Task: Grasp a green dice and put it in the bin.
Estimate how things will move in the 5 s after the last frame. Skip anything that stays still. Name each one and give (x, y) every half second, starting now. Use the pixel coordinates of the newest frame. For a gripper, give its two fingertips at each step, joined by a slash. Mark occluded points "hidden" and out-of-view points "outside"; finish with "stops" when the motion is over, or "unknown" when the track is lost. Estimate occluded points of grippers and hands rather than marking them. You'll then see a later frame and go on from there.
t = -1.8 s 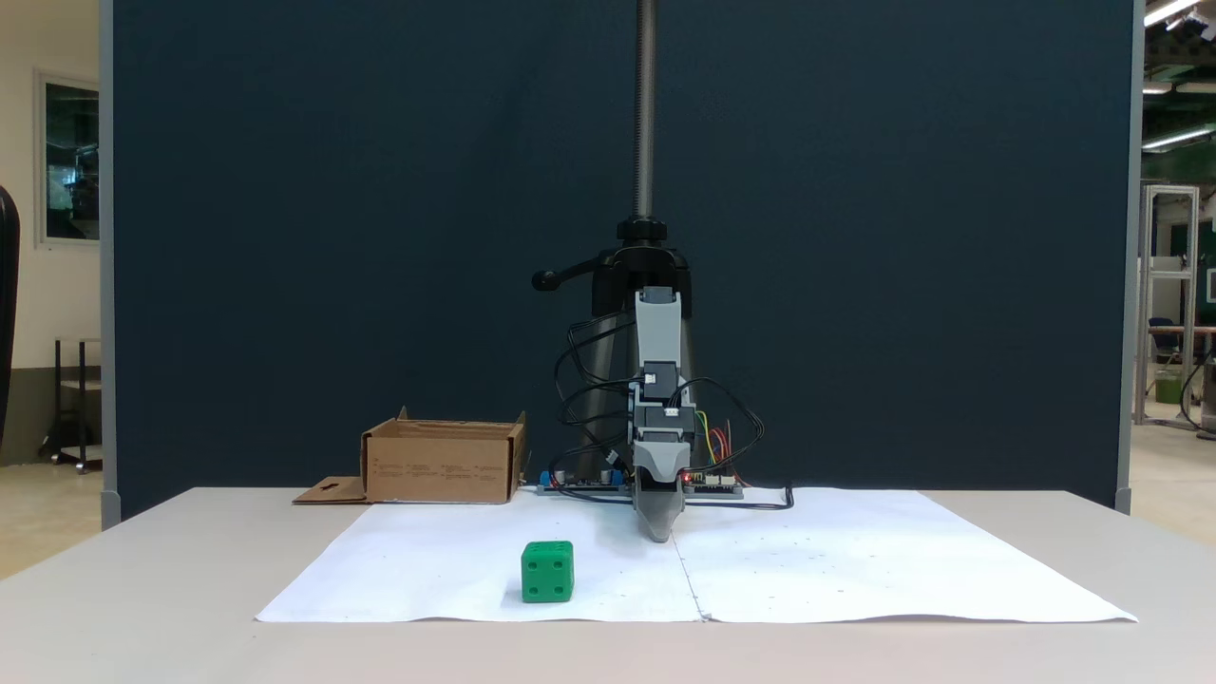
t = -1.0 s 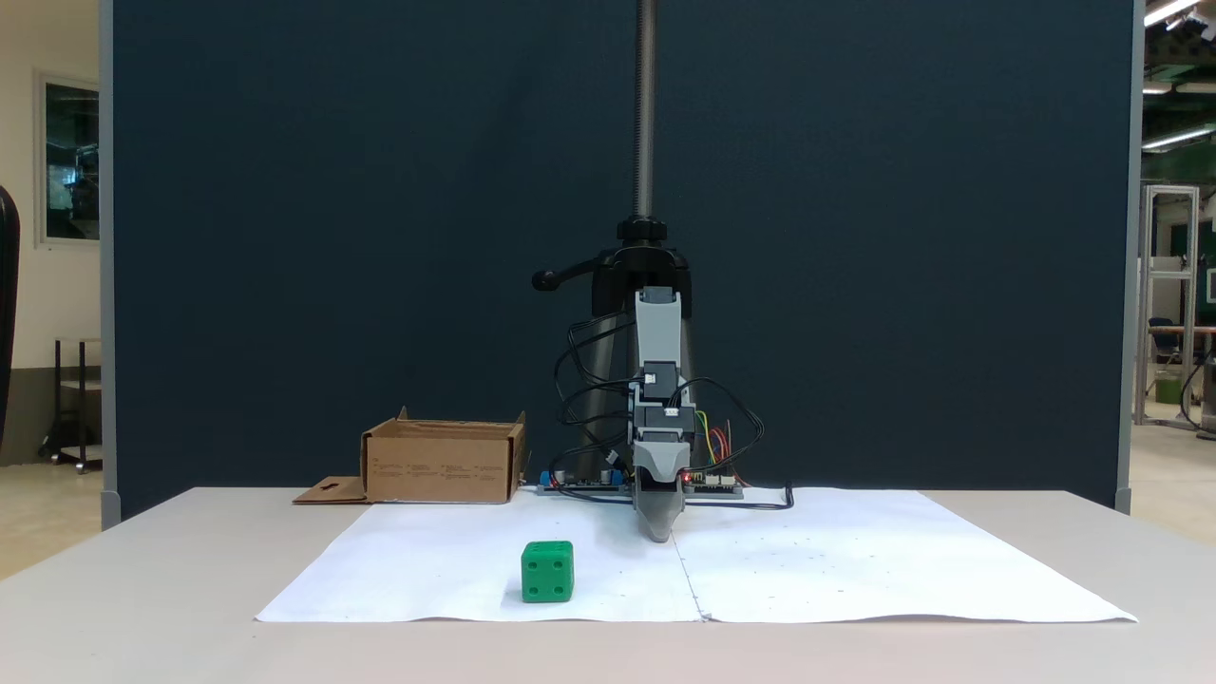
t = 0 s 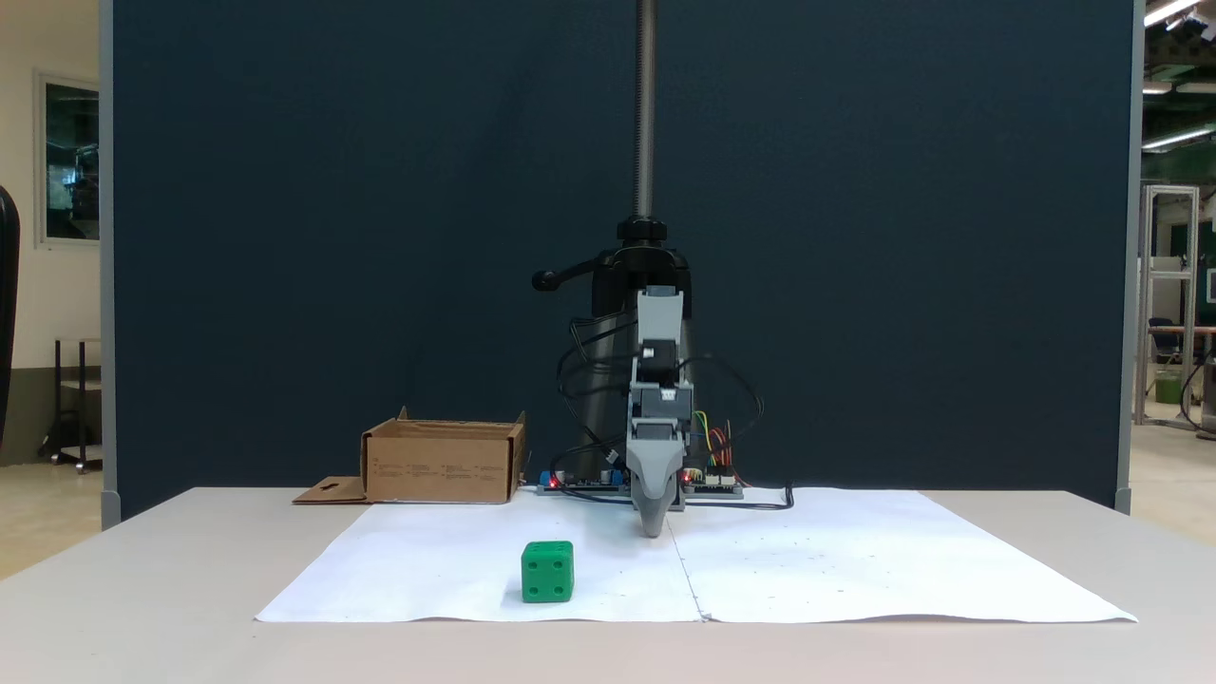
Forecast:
green dice: (547, 572) (547, 572) (547, 572) (547, 572) (547, 572) (547, 572) (547, 572) (547, 572) (547, 571) (538, 555) (489, 492)
gripper: (661, 494)/(660, 525) (610, 499)/(623, 504) (564, 467)/(584, 476) (560, 491)/(570, 499) (566, 539)/(569, 536) (549, 577)/(553, 568) (532, 595)/(538, 584) (532, 611)/(535, 597) (522, 613)/(526, 601) (522, 615)/(525, 608) (487, 556)/(492, 558)

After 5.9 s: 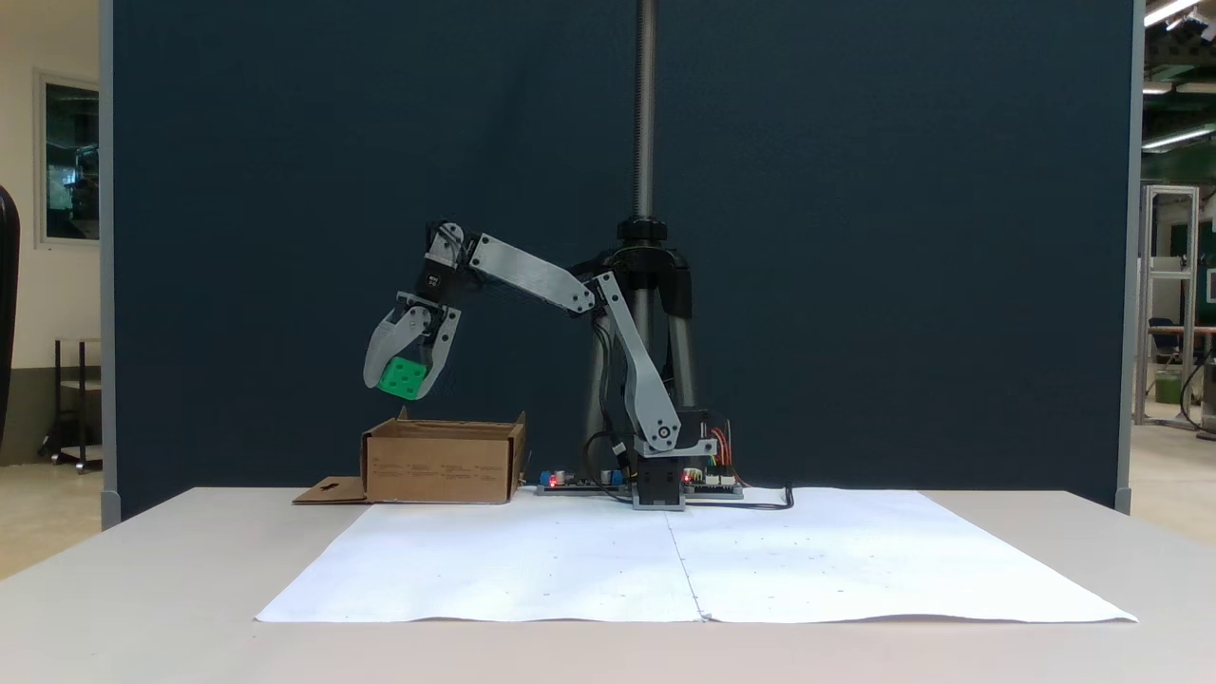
green dice: (403, 378) (434, 397) (452, 408) hidden hidden hidden hidden hidden hidden hidden hidden
gripper: (346, 374)/(372, 386) (391, 400)/(417, 406) (411, 424)/(436, 427) (389, 425)/(434, 430) (337, 303)/(374, 336) (465, 248)/(486, 306) (665, 471)/(661, 501) (668, 472)/(664, 514) (683, 440)/(677, 494) stops

